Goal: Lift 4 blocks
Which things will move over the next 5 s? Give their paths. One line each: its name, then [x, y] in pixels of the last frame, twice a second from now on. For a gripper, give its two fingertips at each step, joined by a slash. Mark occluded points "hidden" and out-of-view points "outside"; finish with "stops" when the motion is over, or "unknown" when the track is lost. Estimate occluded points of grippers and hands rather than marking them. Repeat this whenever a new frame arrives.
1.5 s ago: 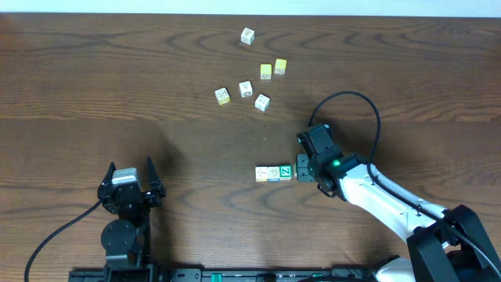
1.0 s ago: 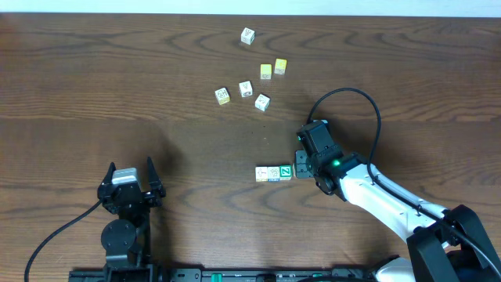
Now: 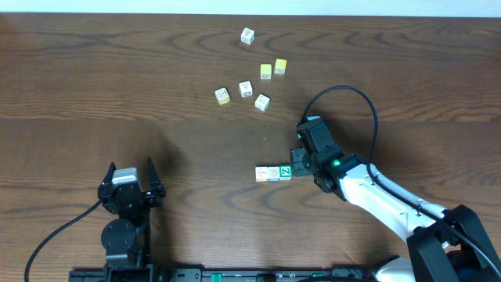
robot's right gripper: [302, 154]/[302, 154] [304, 158]/[304, 158] [303, 160]/[303, 160] [301, 158]/[301, 158] [297, 159]/[297, 159] [302, 157]/[302, 157] [320, 163]/[320, 163] [310, 169]/[310, 169] [307, 166]/[307, 166] [305, 166]/[305, 166] [304, 170]/[304, 170]

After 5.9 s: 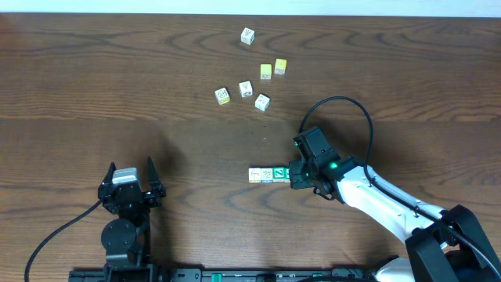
robot's left gripper: [115, 164]/[147, 159] [113, 163]/[146, 157] [133, 160]/[165, 159] [125, 147]/[159, 147] [114, 139]/[153, 145] [105, 202]/[147, 206] [125, 182]/[159, 181] [156, 154]/[187, 153] [168, 153]/[201, 156] [188, 153]/[219, 155] [190, 154]/[217, 161]
robot's right gripper: [299, 172]/[299, 172] [300, 172]/[300, 172] [304, 171]/[304, 171] [315, 162]/[315, 162] [337, 149]/[337, 149] [350, 172]/[350, 172] [352, 167]/[352, 167] [341, 153]/[341, 153] [338, 157]/[338, 157] [335, 155]/[335, 155] [334, 154]/[334, 154]

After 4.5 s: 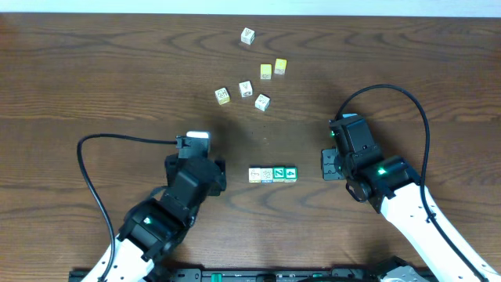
robot's left gripper: [188, 153]/[219, 155] [190, 154]/[217, 161] [205, 163]/[222, 168] [212, 164]/[213, 164] [209, 164]/[210, 164] [224, 168]/[225, 168] [224, 168]/[225, 168] [230, 170]/[231, 170] [230, 176]/[231, 176] stops
robot's right gripper: [335, 155]/[335, 155] [334, 154]/[334, 154] [325, 155]/[325, 155] [327, 155]/[327, 155] [325, 156]/[325, 156] [327, 159]/[327, 159] [320, 164]/[320, 164] [314, 164]/[314, 164] [313, 168]/[313, 168] stops

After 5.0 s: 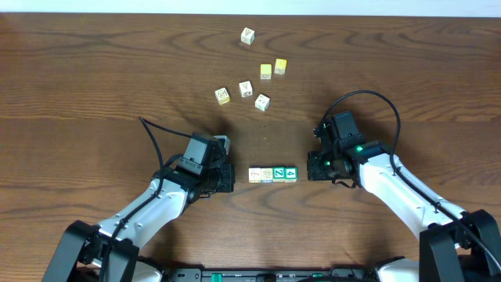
robot's left gripper: [232, 174]/[233, 174] [233, 173]/[234, 173] [233, 171]/[234, 171] [234, 170]/[235, 170] [239, 170]/[240, 170] [240, 172]/[241, 172] stops
robot's right gripper: [313, 169]/[313, 169] [308, 174]/[308, 174] [303, 174]/[303, 174] [301, 176]/[301, 176] stops

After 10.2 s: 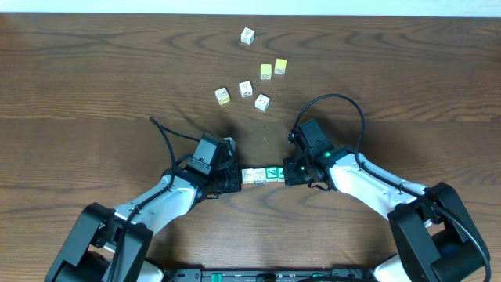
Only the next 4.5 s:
white block with red marking: [247, 176] [246, 175] [245, 174] [244, 174] [243, 174] [243, 174] [242, 173] [241, 172] stops
white block with blue side: [259, 175] [258, 174] [257, 173] [255, 174] [254, 174] [254, 174] [254, 173] [253, 171] stops
green Z block: [272, 174] [270, 172] [269, 172] [268, 173] [267, 173] [266, 173] [265, 172] [265, 170] stops
green 4 block: [283, 174] [282, 172] [281, 172] [280, 173] [278, 173] [278, 173] [277, 172] [277, 170] [275, 167] [275, 166]
robot's right gripper: [290, 173]/[290, 173] [288, 171]/[288, 171] [287, 171]/[287, 171] [287, 171]/[287, 171] [285, 173]/[285, 173] [284, 172]/[284, 172] [284, 172]/[284, 172] [283, 170]/[283, 170] [280, 166]/[280, 166] [280, 165]/[280, 165]

